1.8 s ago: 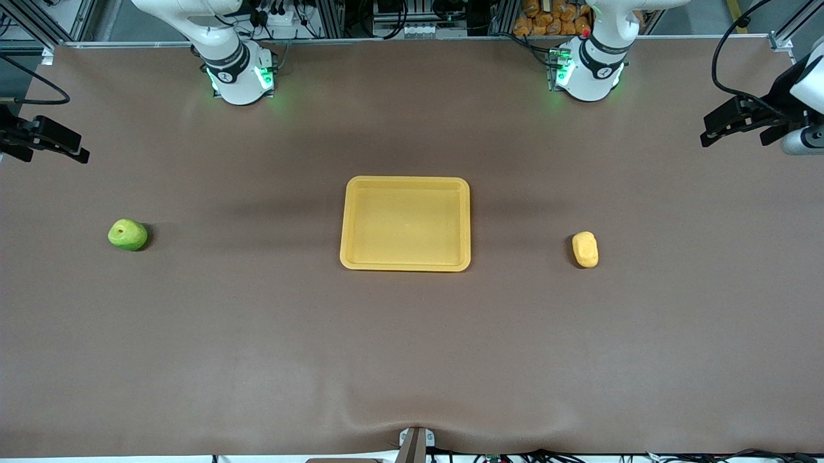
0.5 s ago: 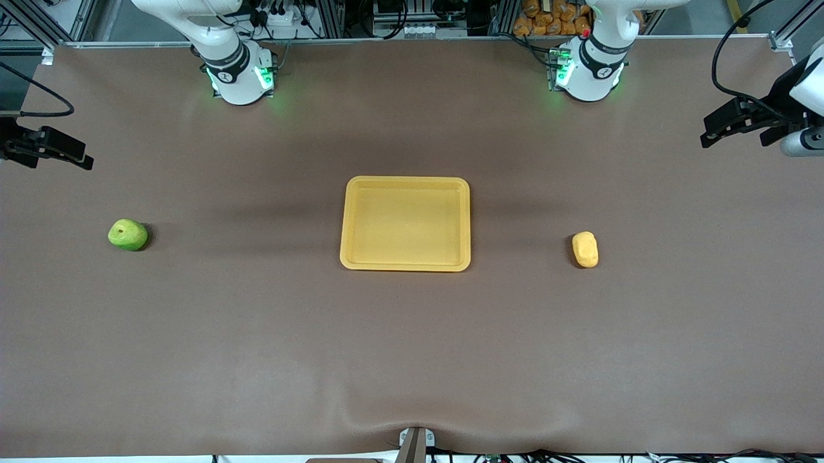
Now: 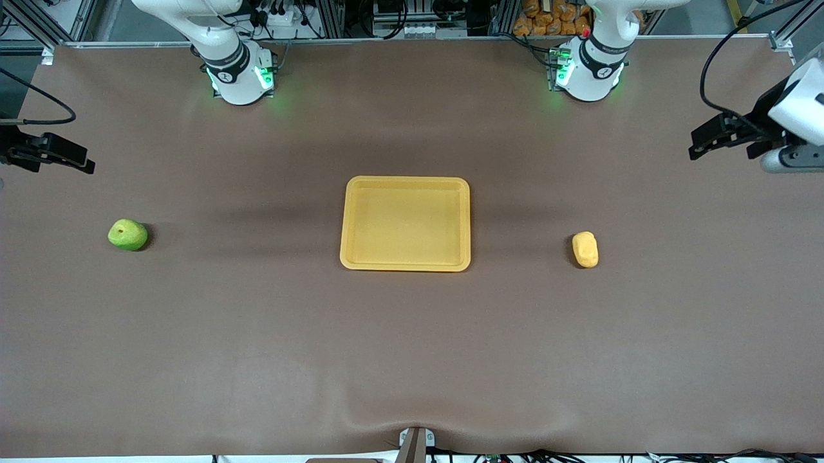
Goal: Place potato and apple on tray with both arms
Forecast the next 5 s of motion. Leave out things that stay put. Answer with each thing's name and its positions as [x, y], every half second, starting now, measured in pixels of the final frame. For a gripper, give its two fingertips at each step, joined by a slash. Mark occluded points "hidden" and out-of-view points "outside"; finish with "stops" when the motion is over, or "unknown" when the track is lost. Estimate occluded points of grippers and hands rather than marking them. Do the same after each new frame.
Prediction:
yellow potato: [586, 250] [586, 250] [586, 250] [586, 250] [586, 250] [586, 250] [586, 250] [586, 250] [586, 250] [586, 255] [550, 245]
robot's left gripper: [697, 160]/[752, 158] [678, 182]/[729, 181] [644, 214]/[690, 214] [617, 240]/[658, 242] [598, 250]/[635, 252] [585, 260]/[619, 256] [574, 257]/[605, 251] [575, 255]/[602, 250] [579, 255]/[597, 251] [579, 260]/[598, 257] [540, 249]/[560, 248]
robot's right gripper: [42, 167]/[92, 169] [22, 166]/[72, 166] [18, 170]/[66, 172] [43, 193]/[87, 195] [34, 207]/[78, 212] [39, 215]/[80, 220] [55, 224]/[95, 229] [72, 229]/[108, 233] [83, 231]/[118, 234] [93, 231]/[127, 234] [99, 231]/[132, 234]

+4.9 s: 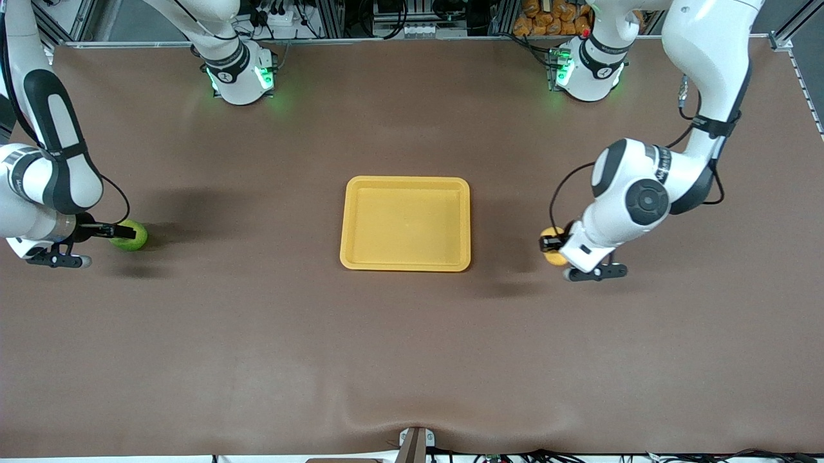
green apple: [127, 234] [126, 234] [125, 234] [124, 232] [121, 228] [130, 228] [150, 229] [191, 230] [235, 229] [281, 229] [324, 231]
yellow potato: [555, 246] [516, 237] [477, 228] [455, 225] [448, 227] stops
robot's left gripper: [546, 251]/[566, 249] [499, 236]/[520, 237] [452, 220]/[472, 223] [437, 226]/[456, 228] [437, 228]/[456, 229] [434, 229]/[460, 230] [445, 243]/[483, 239] [525, 233]/[571, 228] [635, 198]/[687, 187] [672, 176]/[728, 169] [700, 167]/[757, 163]
robot's right gripper: [99, 232]/[131, 234] [101, 229]/[133, 233] [106, 228]/[135, 231] [109, 224]/[138, 226] [105, 222]/[134, 223] [109, 224]/[140, 222] [129, 226]/[162, 223] [174, 227]/[208, 224] [213, 224]/[248, 223] [268, 222]/[303, 223] [305, 224]/[338, 226]

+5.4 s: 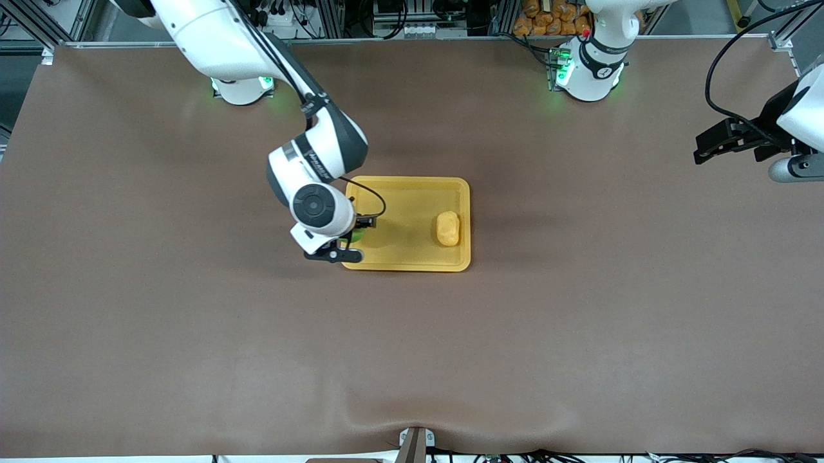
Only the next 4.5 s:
green apple: [349, 228] [365, 223] stops
robot's left gripper: [702, 164]/[759, 161] [699, 163]/[757, 160] [712, 163]/[771, 160] [716, 151]/[776, 148] [714, 151]/[773, 148] [697, 151]/[754, 150] [692, 150]/[749, 150] [695, 143]/[752, 142] [701, 133]/[759, 132] [705, 134]/[764, 132]
robot's right gripper: [332, 221]/[363, 223] [350, 218]/[379, 220] [348, 218]/[381, 222] [343, 217]/[377, 222] [318, 220]/[356, 228] [257, 222]/[297, 236] [191, 218]/[233, 233] [105, 204]/[151, 212] [46, 170]/[102, 174] [31, 138]/[88, 140]

